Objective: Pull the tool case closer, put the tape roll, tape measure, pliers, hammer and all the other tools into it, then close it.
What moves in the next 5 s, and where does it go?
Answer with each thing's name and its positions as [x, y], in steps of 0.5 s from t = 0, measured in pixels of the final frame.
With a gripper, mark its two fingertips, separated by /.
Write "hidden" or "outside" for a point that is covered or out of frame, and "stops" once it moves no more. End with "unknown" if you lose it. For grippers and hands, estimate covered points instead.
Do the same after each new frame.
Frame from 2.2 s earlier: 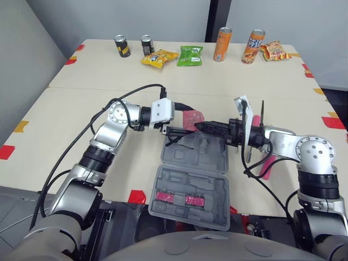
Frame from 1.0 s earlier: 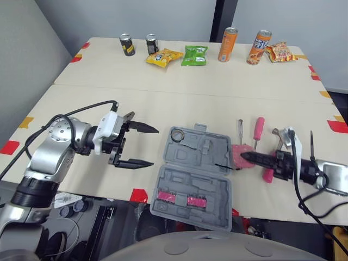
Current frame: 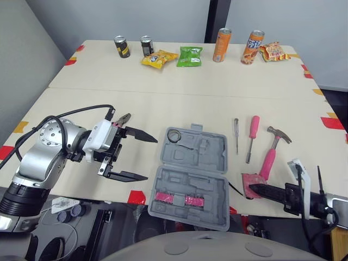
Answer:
pink tape measure: [254, 186] [252, 184] [251, 182] [251, 183] [252, 186] [253, 185] [241, 154] [220, 143] [213, 143] stops
left gripper: [158, 142]/[148, 178] [157, 141]/[147, 177] [157, 141]/[147, 177] [157, 142]/[147, 178] [158, 141]/[147, 177] [159, 142]/[149, 179] [152, 134]/[146, 168] [146, 129]/[145, 162] [145, 131]/[143, 163] [145, 133]/[143, 166] [144, 134]/[143, 168]
right gripper: [249, 186]/[251, 188] [264, 172]/[267, 194] [259, 166]/[263, 196] [247, 168]/[254, 198] [246, 174]/[248, 198] [247, 173]/[249, 198] [236, 142]/[236, 166] [216, 133]/[216, 154] [209, 135]/[209, 152] [209, 134]/[209, 151] [210, 132]/[210, 149]

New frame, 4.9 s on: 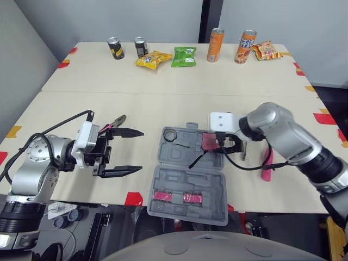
pink-handled hammer: [270, 152] [270, 152] [269, 152] [267, 151] [264, 151] [263, 155] [268, 154] [266, 152] stops
left gripper: [145, 134]/[143, 167] [144, 135]/[142, 168] [143, 135]/[141, 168] [143, 135]/[141, 168] [143, 134]/[141, 167] [137, 132]/[138, 163] [109, 121]/[121, 144] [54, 150]/[73, 159] [58, 151]/[77, 160] [80, 136]/[96, 147] [98, 126]/[113, 135]
right gripper: [209, 133]/[210, 151] [212, 128]/[210, 141] [212, 130]/[209, 141] [210, 133]/[208, 142] [205, 135]/[203, 145] [212, 135]/[209, 144] [247, 123]/[243, 132] [307, 149]/[292, 155] [306, 145]/[290, 154] [268, 127]/[258, 147] [223, 116]/[221, 146]

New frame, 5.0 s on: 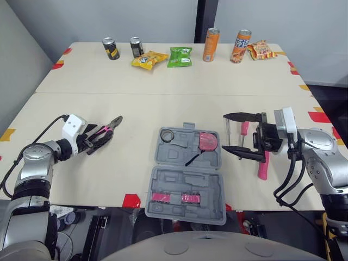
pink and black pliers: [103, 135] [104, 134] [109, 133] [131, 130] [160, 128] [184, 126] [185, 126] [194, 136] [196, 146] [191, 151] [188, 153]
pink-handled hammer: [265, 152] [267, 152] [267, 152] [268, 152] [269, 153] [270, 154] [272, 154] [272, 154] [271, 154] stops
left gripper: [98, 126]/[113, 135] [103, 127]/[116, 137] [109, 128]/[118, 137] [135, 122]/[138, 138] [164, 120]/[165, 137] [187, 119]/[187, 136] [185, 114]/[185, 136] [164, 123]/[161, 151] [147, 133]/[142, 164] [142, 136]/[137, 168] [141, 136]/[137, 168]
right gripper: [223, 116]/[221, 146] [225, 113]/[222, 142] [228, 117]/[226, 146] [219, 117]/[218, 145] [205, 115]/[204, 141] [194, 116]/[193, 136] [195, 122]/[194, 132] [204, 132]/[204, 142] [206, 142]/[206, 152] [200, 149]/[200, 158] [198, 150]/[198, 159]

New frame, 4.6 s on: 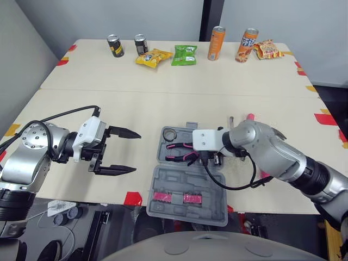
pink tape measure: hidden hidden hidden hidden [209, 141] [208, 141] [208, 141] hidden hidden [206, 149] hidden
pink and black pliers: [190, 152] [188, 153] [187, 153] [186, 153] [185, 154] [185, 154] [185, 154] [184, 157] [183, 160] [183, 162] [187, 162]
grey tool case: [189, 175] [189, 175] [189, 175] [188, 175] [188, 175] [187, 175] [187, 175] [186, 177] [185, 180] [186, 182] [190, 182]
pink-handled hammer: [270, 153] [269, 153] [269, 153] [268, 152] [268, 152] [266, 151] [266, 151] [263, 154] [261, 157] [262, 160] [265, 160]
left gripper: [141, 137]/[136, 169] [141, 136]/[137, 168] [139, 136]/[136, 167] [136, 136]/[132, 167] [132, 137]/[129, 167] [132, 137]/[129, 167] [133, 138]/[130, 169] [134, 140]/[131, 171] [135, 141]/[131, 172] stops
right gripper: [199, 150]/[199, 159] [198, 150]/[198, 159] [195, 150]/[195, 158] [189, 148]/[190, 153] [184, 147]/[185, 148] [187, 150]/[188, 151] [184, 148]/[185, 150] [184, 151]/[185, 153] [183, 154]/[184, 156] [184, 156]/[185, 158] [187, 156]/[188, 157]

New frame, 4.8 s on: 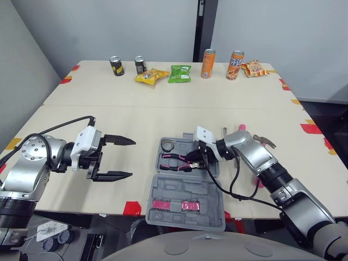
pink tape measure: hidden hidden [223, 145] [223, 144] [222, 143] [219, 141] [219, 141] [219, 141] [220, 141] [217, 140] [211, 135]
pink and black pliers: [184, 163] [191, 160] [197, 157] [198, 155] [197, 153] [195, 152] [195, 152] [194, 151] [195, 151] [193, 149] [187, 146]
grey tool case: [186, 183] [194, 180] [202, 178] [201, 176] [199, 174] [197, 172] [197, 172] [196, 172] [197, 172] [195, 170] [189, 165]
pink-handled hammer: [263, 160] [268, 159] [273, 158] [271, 156] [269, 154] [265, 151] stops
left gripper: [136, 143]/[133, 174] [135, 144]/[132, 174] [134, 145]/[132, 175] [124, 142]/[127, 168] [104, 144]/[112, 166] [69, 155]/[84, 170] [97, 148]/[106, 169] [140, 156]/[141, 161] [157, 157]/[157, 159] [163, 156]/[163, 158] [159, 153]/[159, 155]
right gripper: [184, 157]/[185, 159] [192, 154]/[193, 156] [200, 151]/[201, 152] [225, 147]/[226, 149] [265, 150]/[260, 154] [325, 164]/[308, 172] [293, 152]/[281, 169] [245, 164]/[244, 169] [231, 168]/[231, 170] [224, 167]/[224, 169] [217, 161]/[217, 163]

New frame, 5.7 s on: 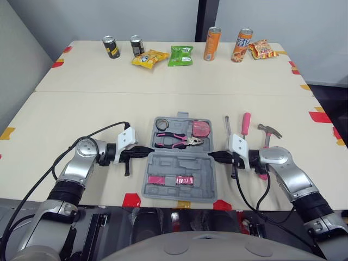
left gripper: [154, 150]/[154, 151] [156, 146]/[156, 148] [156, 145]/[156, 147] [156, 144]/[156, 146] [155, 144]/[155, 145] [154, 144]/[154, 145] [154, 145]/[154, 146] [152, 145]/[152, 147] [135, 143]/[137, 149] [92, 150]/[103, 161] [61, 162]/[79, 174]
right gripper: [208, 153]/[208, 155] [208, 151]/[208, 153] [207, 148]/[207, 150] [207, 147]/[207, 149] [206, 147]/[206, 149] [206, 146]/[206, 148] [206, 147]/[206, 148] [207, 147]/[207, 149] [228, 147]/[227, 150] [287, 155]/[277, 160] [332, 169]/[313, 175]

